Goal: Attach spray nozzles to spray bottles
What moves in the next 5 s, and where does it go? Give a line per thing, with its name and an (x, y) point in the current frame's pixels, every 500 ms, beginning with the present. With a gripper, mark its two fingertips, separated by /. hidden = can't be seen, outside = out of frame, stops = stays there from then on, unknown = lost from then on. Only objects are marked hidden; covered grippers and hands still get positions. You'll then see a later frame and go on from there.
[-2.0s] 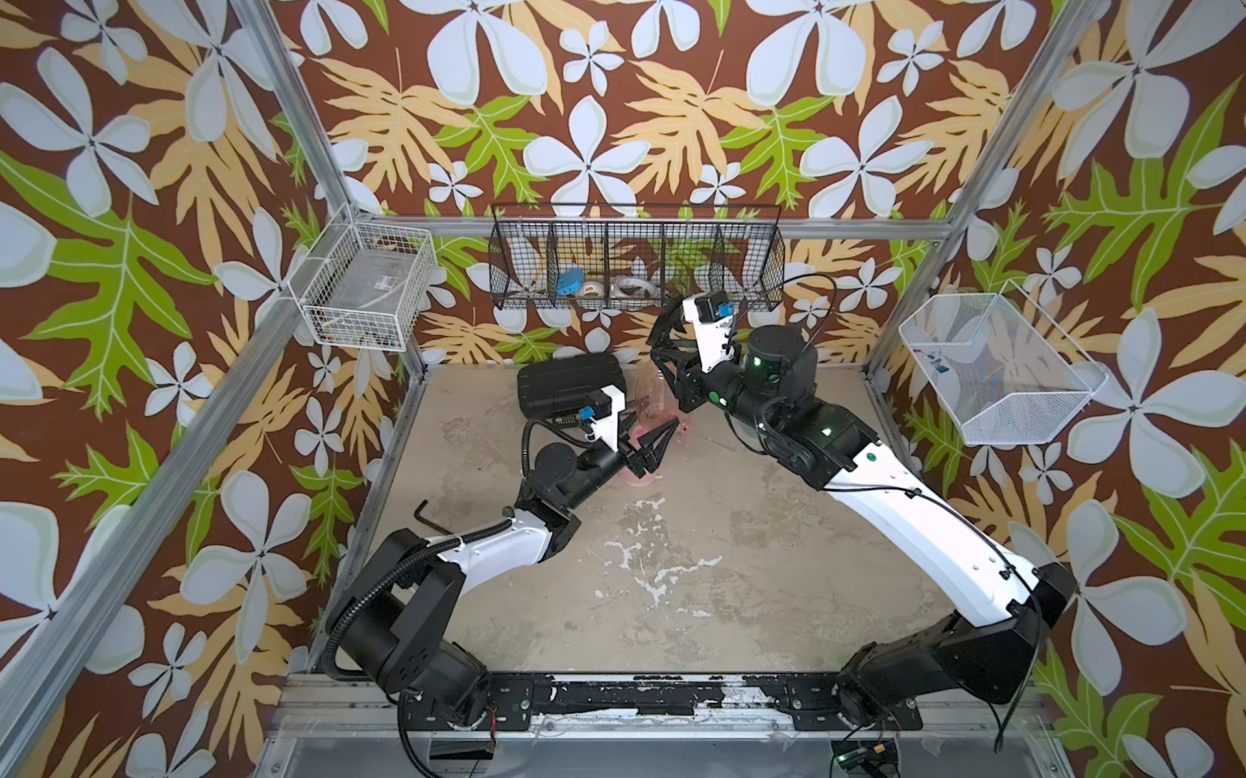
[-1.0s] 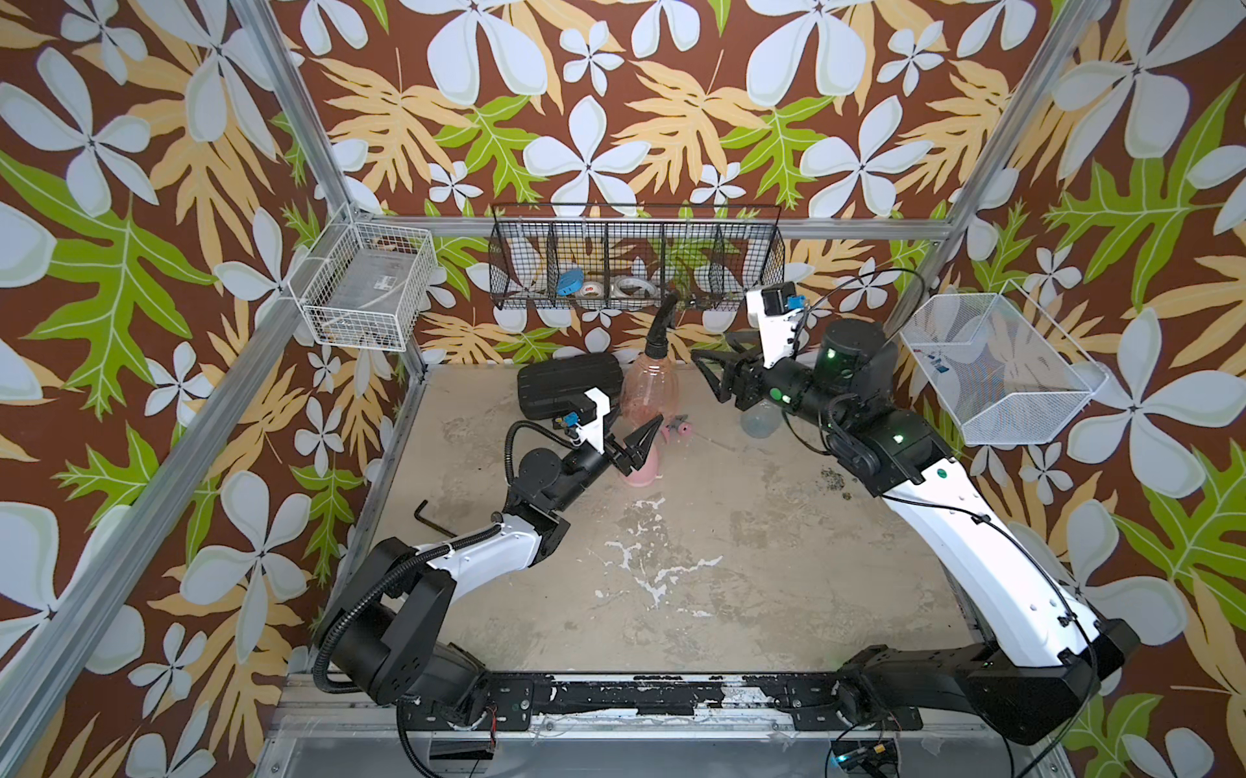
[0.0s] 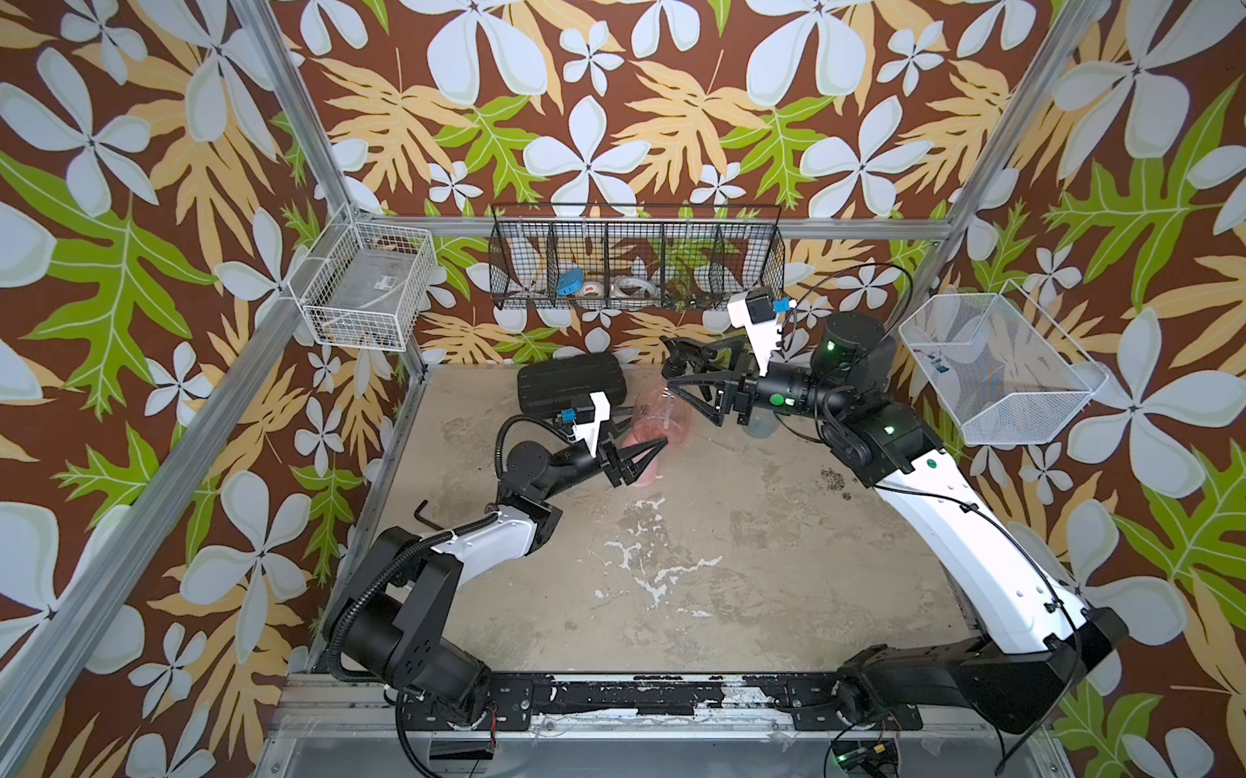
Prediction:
translucent pink bottle: (658, 420) (655, 417) (656, 416) (658, 416) (660, 416) (657, 413) (652, 402) (646, 396) stops
black spray nozzle: (683, 358) (668, 345) (659, 342) (655, 344) (656, 343) (655, 337) (656, 324) (659, 322) (649, 320) (657, 319) (662, 317)
robot's left gripper: (649, 410)/(665, 440) (649, 407)/(665, 435) (647, 405)/(664, 434) (647, 407)/(663, 438) (649, 407)/(664, 439) (649, 407)/(664, 438) (642, 397)/(667, 421) (631, 398)/(658, 422) stops
robot's right gripper: (669, 383)/(685, 355) (641, 397)/(660, 367) (666, 377)/(692, 352) (642, 358)/(665, 335) (647, 361)/(656, 350) (647, 362)/(656, 351) (644, 339)/(660, 334) (654, 345)/(678, 335) (653, 357)/(669, 348) (640, 347)/(660, 334) (640, 341)/(652, 335)

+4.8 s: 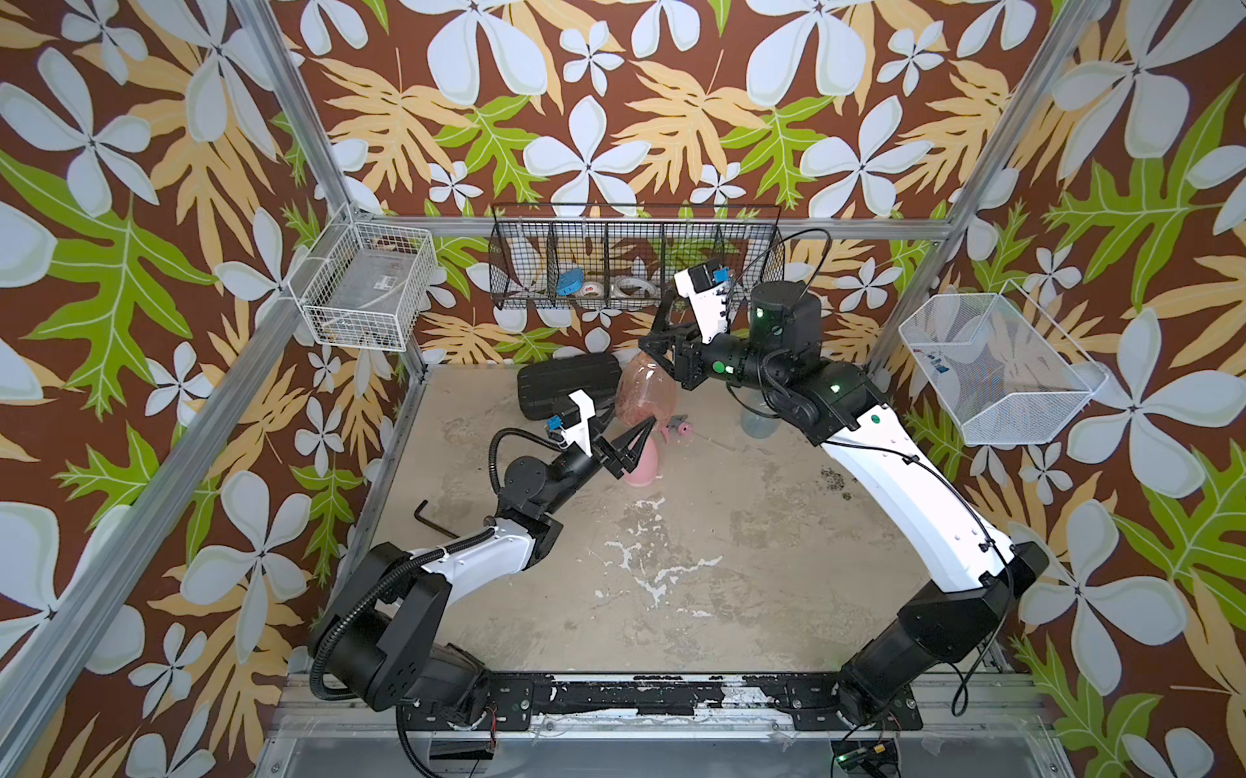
translucent pink bottle: (644, 391) (642, 389) (649, 396) (679, 402) (715, 412) (705, 390) stops
black spray nozzle: (664, 319) (660, 315) (667, 327) (694, 341) (728, 364) (715, 353) stops
robot's left gripper: (629, 395)/(655, 419) (628, 392)/(655, 413) (628, 402)/(660, 423) (610, 437)/(652, 464) (573, 464)/(617, 467) (553, 482)/(595, 475) (560, 483)/(600, 477) (553, 477)/(591, 464) (520, 497)/(557, 473) stops
robot's right gripper: (639, 342)/(650, 336) (634, 337)/(648, 332) (645, 345)/(660, 343) (689, 347)/(706, 346) (714, 362)/(728, 362) (705, 349)/(718, 349) (702, 359)/(716, 358) (700, 372)/(731, 371) (659, 428)/(690, 424) (621, 429)/(648, 423) (633, 422)/(645, 420)

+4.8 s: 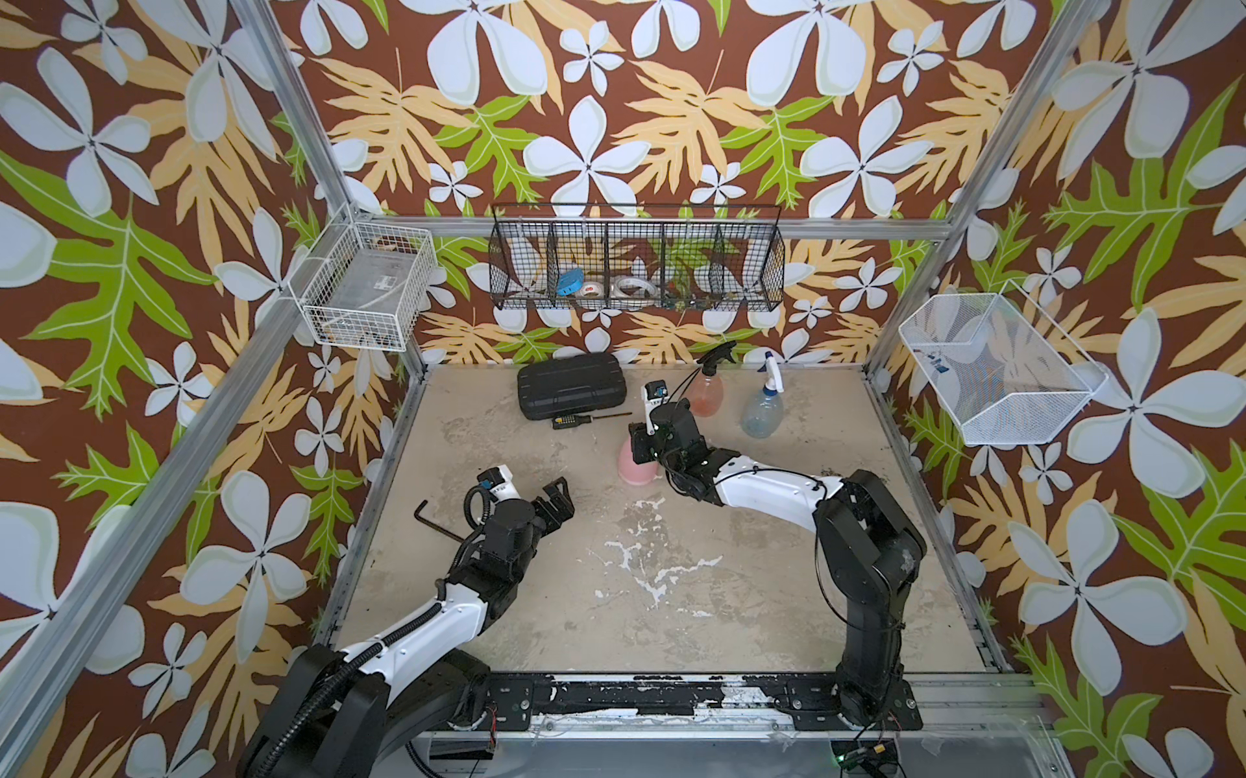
opaque pink bottle: (639, 455) (641, 456) (651, 455) (666, 454) (664, 457) (657, 459) (655, 461) (632, 471) (608, 481) stops
robot's left gripper: (526, 503)/(564, 481) (522, 503)/(559, 485) (577, 475)/(606, 480) (622, 445)/(652, 481) (643, 451)/(667, 495) (652, 452)/(672, 496) (655, 453)/(672, 492) (641, 465)/(659, 502) (604, 485)/(630, 513) stops
robot's right gripper: (630, 427)/(647, 424) (635, 422)/(645, 421) (653, 415)/(664, 412) (683, 411)/(694, 407) (662, 417)/(673, 410) (655, 420)/(665, 413) (651, 419)/(661, 411) (669, 395)/(707, 378) (687, 411)/(719, 411) (686, 436)/(717, 432) (662, 450)/(692, 443)

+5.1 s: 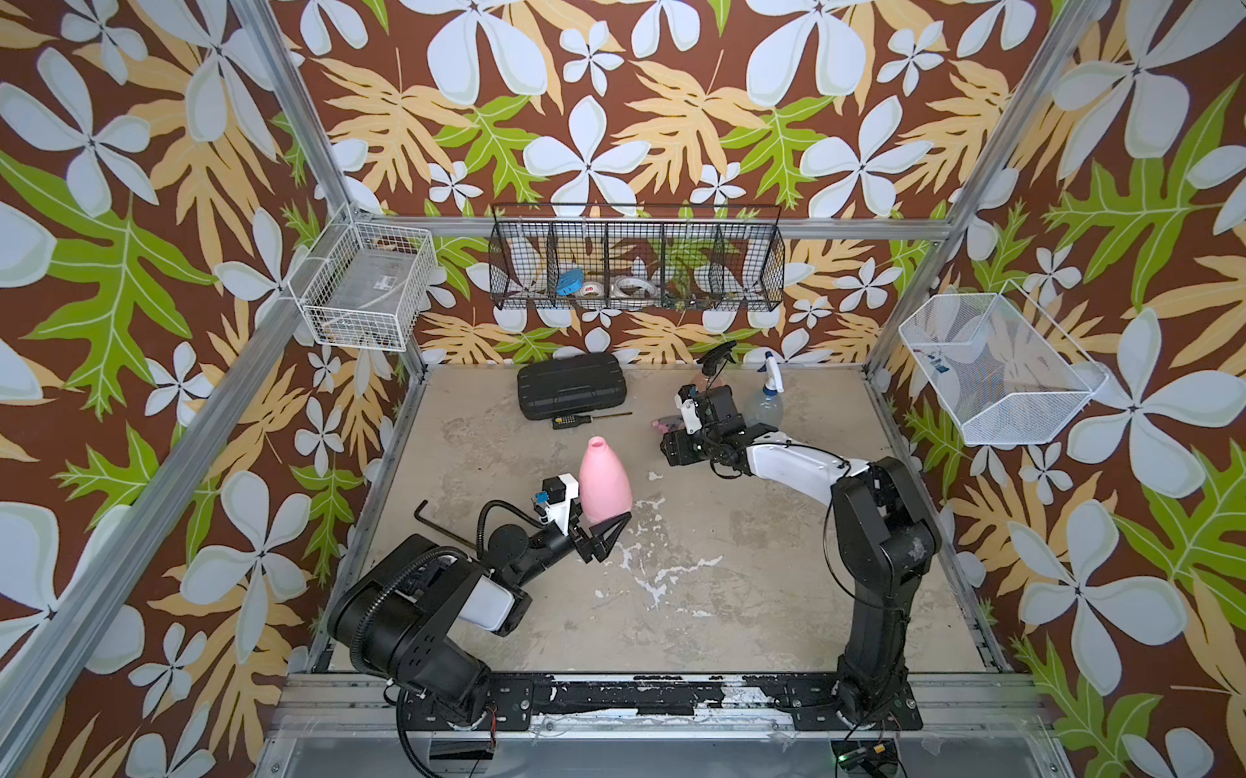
pink and grey spray nozzle: (674, 426) (674, 426) (674, 426) (674, 426) (674, 426) (672, 406) (670, 356) (621, 342) (595, 347) (581, 345) (580, 356)
robot's right gripper: (662, 446)/(691, 439) (681, 436)/(713, 430) (656, 450)/(686, 443) (664, 423)/(684, 420) (668, 428)/(684, 426) (669, 430)/(678, 429) (667, 360)/(679, 360) (608, 343)/(615, 339) (583, 347)/(588, 341) (573, 347)/(578, 342) (572, 356)/(579, 351)

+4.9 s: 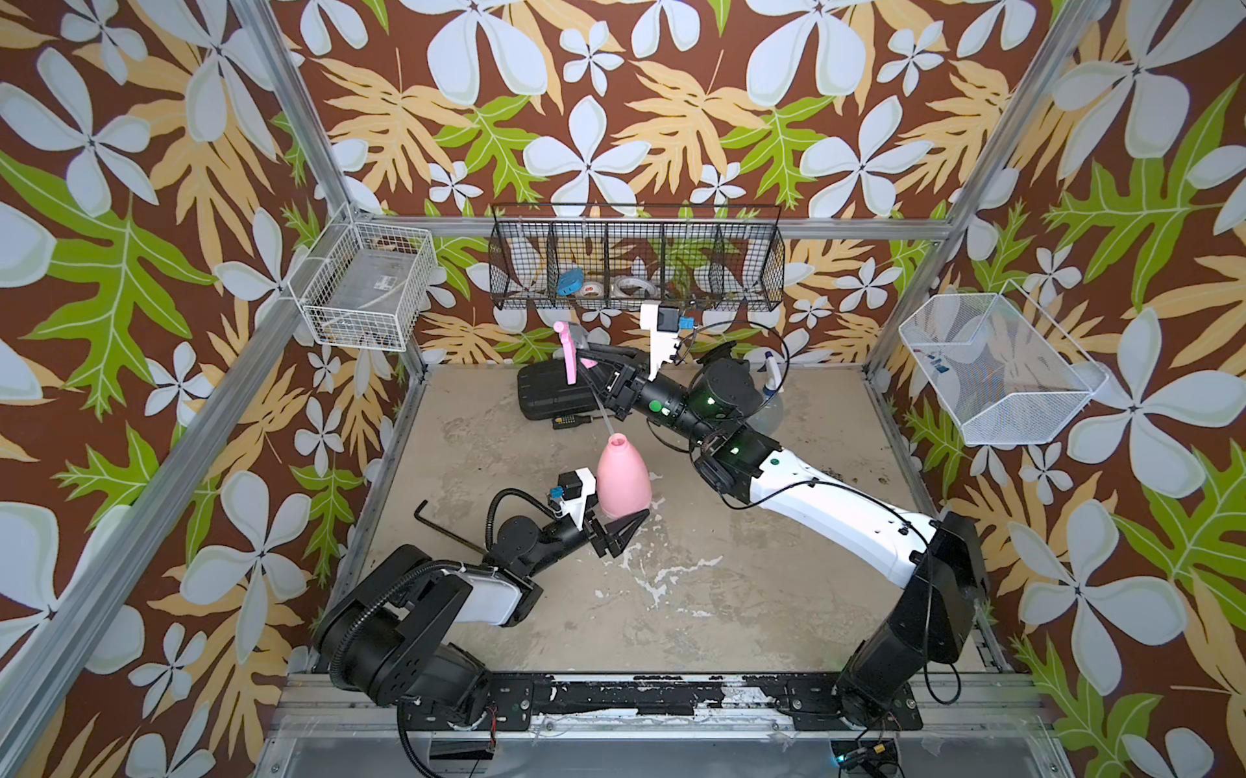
opaque pink bottle: (623, 478) (626, 455) stops
pink and grey spray nozzle: (576, 354) (597, 366) (605, 378) (605, 390) stops
robot's left gripper: (624, 478)/(647, 512) (630, 458)/(654, 491) (627, 443)/(654, 476) (621, 449)/(649, 480) (625, 458)/(652, 490) (626, 461)/(652, 493) (626, 461)/(652, 493) (615, 459)/(644, 490) (613, 459)/(642, 490) stops
robot's right gripper: (571, 352)/(577, 347) (591, 366)/(598, 359) (601, 385)/(612, 375) (605, 405)/(628, 384) (604, 410)/(630, 382) (596, 401)/(616, 378) (604, 401)/(612, 391) (602, 391)/(610, 382) stops

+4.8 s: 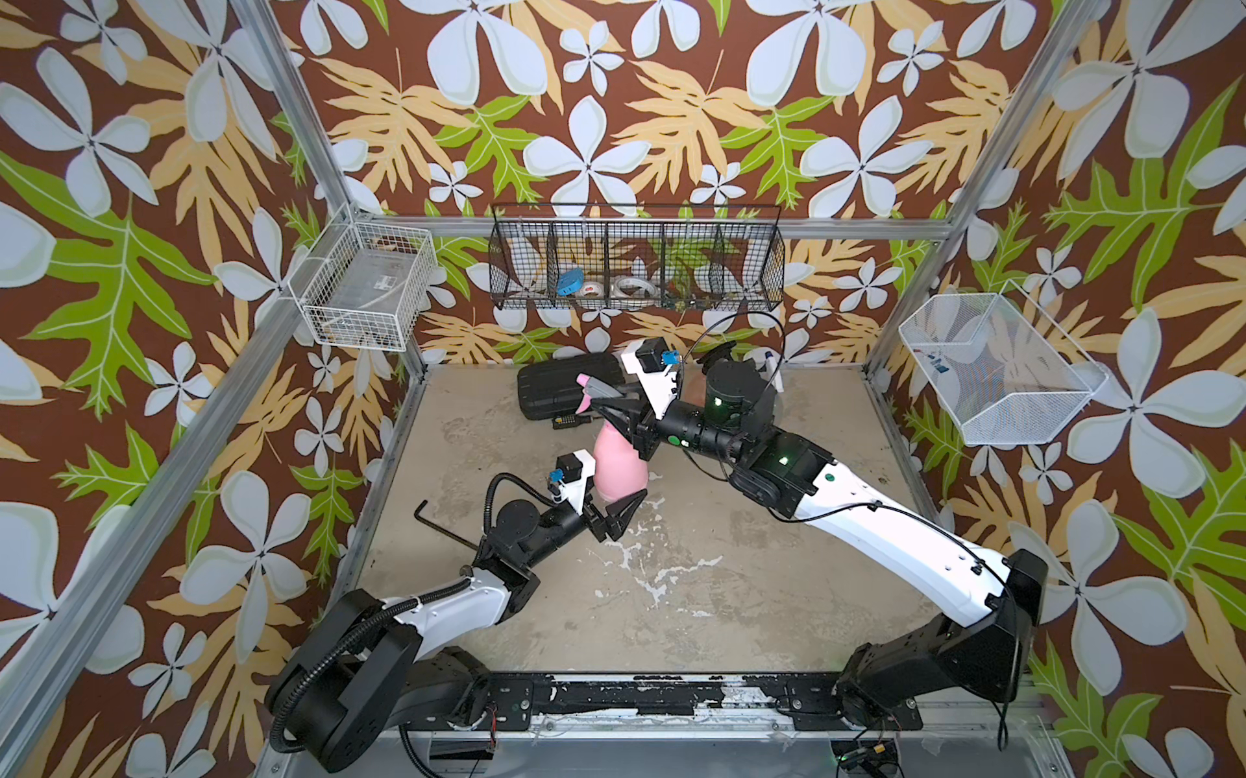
opaque pink bottle: (619, 461) (625, 451) (631, 442) (637, 432) (637, 433) (638, 433) (641, 433) (645, 432) (648, 435) stops
pink and grey spray nozzle: (600, 395) (608, 387) (617, 379) (625, 371) (625, 371) (625, 371) (627, 370) (632, 367) (636, 369) (645, 377) (648, 371)
robot's left gripper: (616, 460)/(644, 490) (612, 437)/(646, 463) (624, 437)/(658, 462) (628, 434)/(661, 458) (632, 436)/(664, 461) (636, 433)/(668, 458) (636, 435)/(668, 460) (635, 433)/(668, 457) (636, 434)/(669, 459) (639, 442)/(671, 469) (648, 444)/(675, 474)
robot's right gripper: (592, 405)/(600, 395) (615, 374)/(627, 370) (634, 375)/(646, 373) (645, 394)/(679, 379) (641, 361)/(674, 337) (622, 401)/(646, 375) (607, 410)/(632, 386) (626, 372)/(665, 354) (613, 358)/(639, 347) (638, 363)/(646, 359) (637, 364)/(644, 360)

